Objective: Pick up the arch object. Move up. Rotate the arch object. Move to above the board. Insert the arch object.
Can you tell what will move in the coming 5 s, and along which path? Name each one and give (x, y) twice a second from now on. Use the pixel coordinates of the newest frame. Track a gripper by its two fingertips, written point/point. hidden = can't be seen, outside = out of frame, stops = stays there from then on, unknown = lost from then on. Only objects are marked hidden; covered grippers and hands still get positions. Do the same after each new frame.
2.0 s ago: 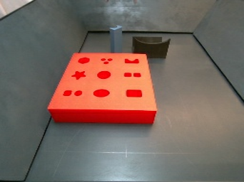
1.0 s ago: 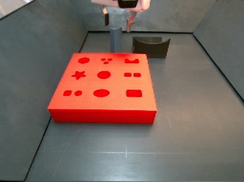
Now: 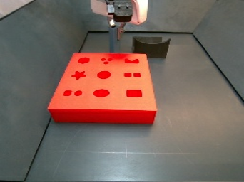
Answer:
blue arch block: (115, 41) (115, 36) (115, 31) (115, 26) (110, 14) (106, 2) (104, 0) (103, 0) (103, 0) (103, 0) (102, 7)
gripper: (122, 39)/(113, 37) (121, 39)/(113, 36) (123, 38)/(114, 36) (123, 25)/(114, 23) (117, 13)/(108, 11) outside outside outside outside outside (106, 4)/(106, 1)

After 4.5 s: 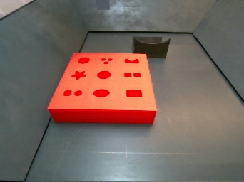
blue arch block: (103, 0) (102, 7) (103, 23) (104, 36) (104, 42) stops
gripper: outside (106, 4)/(106, 1) (106, 23)/(107, 19) (107, 38)/(108, 34) (108, 43)/(109, 33) (107, 26)/(108, 17) (110, 23)/(104, 15) (114, 23)/(101, 16) (117, 22)/(97, 17) (119, 20)/(95, 18) (119, 20)/(94, 19)

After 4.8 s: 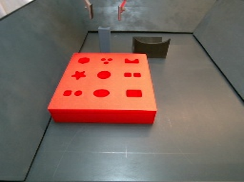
blue arch block: (104, 41) (104, 41) (105, 41) (109, 39) (117, 24) (126, 6) (132, 0) hidden hidden hidden (131, 3)
gripper: (119, 20)/(95, 19) (119, 24)/(94, 23) (118, 38)/(95, 38) (116, 38)/(106, 38) (125, 23)/(113, 23) (134, 2)/(121, 1) outside outside outside outside outside

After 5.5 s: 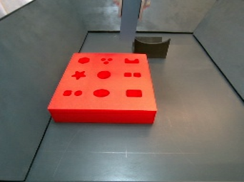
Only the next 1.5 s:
blue arch block: (129, 19) (132, 41) (131, 48) (130, 54)
gripper: (139, 20)/(123, 18) (140, 40)/(127, 40) (140, 45)/(127, 44) (138, 55)/(125, 54)

